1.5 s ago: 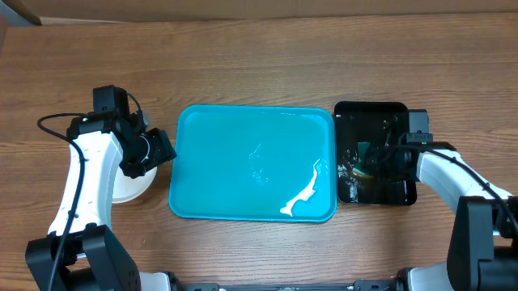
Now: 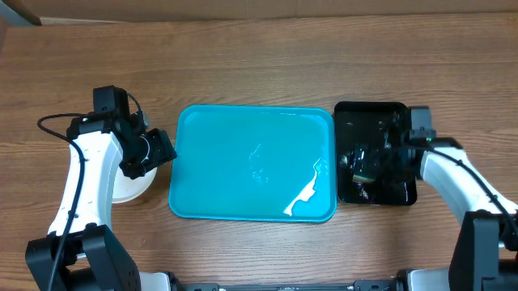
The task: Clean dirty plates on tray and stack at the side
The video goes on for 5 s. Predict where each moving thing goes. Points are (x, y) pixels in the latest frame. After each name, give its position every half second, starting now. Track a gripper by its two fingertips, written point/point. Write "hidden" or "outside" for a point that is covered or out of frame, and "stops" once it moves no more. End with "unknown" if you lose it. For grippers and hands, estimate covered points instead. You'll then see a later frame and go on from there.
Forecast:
robot's left gripper: (152, 167)/(174, 155) (159, 153)/(190, 143) (183, 170)/(221, 171) (162, 178)/(206, 183) (144, 182)/(192, 184) (144, 186)/(192, 188) stops
robot's right gripper: (351, 162)/(385, 169) (362, 133)/(399, 139) (374, 140)/(416, 148) (384, 162)/(427, 169) (381, 161)/(424, 169) (375, 162)/(416, 171) (389, 150)/(433, 156) (380, 160)/(423, 154) (378, 161)/(422, 153) (367, 169)/(410, 160) (367, 169)/(410, 160)

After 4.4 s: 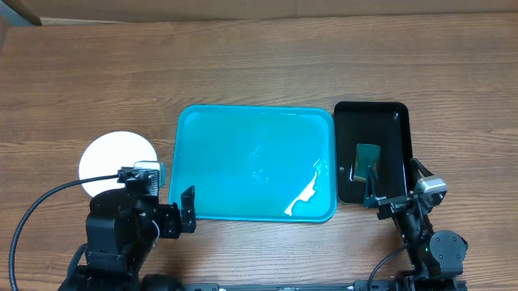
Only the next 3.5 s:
robot's left gripper: (144, 186)/(192, 189) (144, 186)/(192, 189) (144, 186)/(192, 189) (144, 184)/(190, 185) (143, 166)/(188, 167) (152, 170)/(195, 172) stops

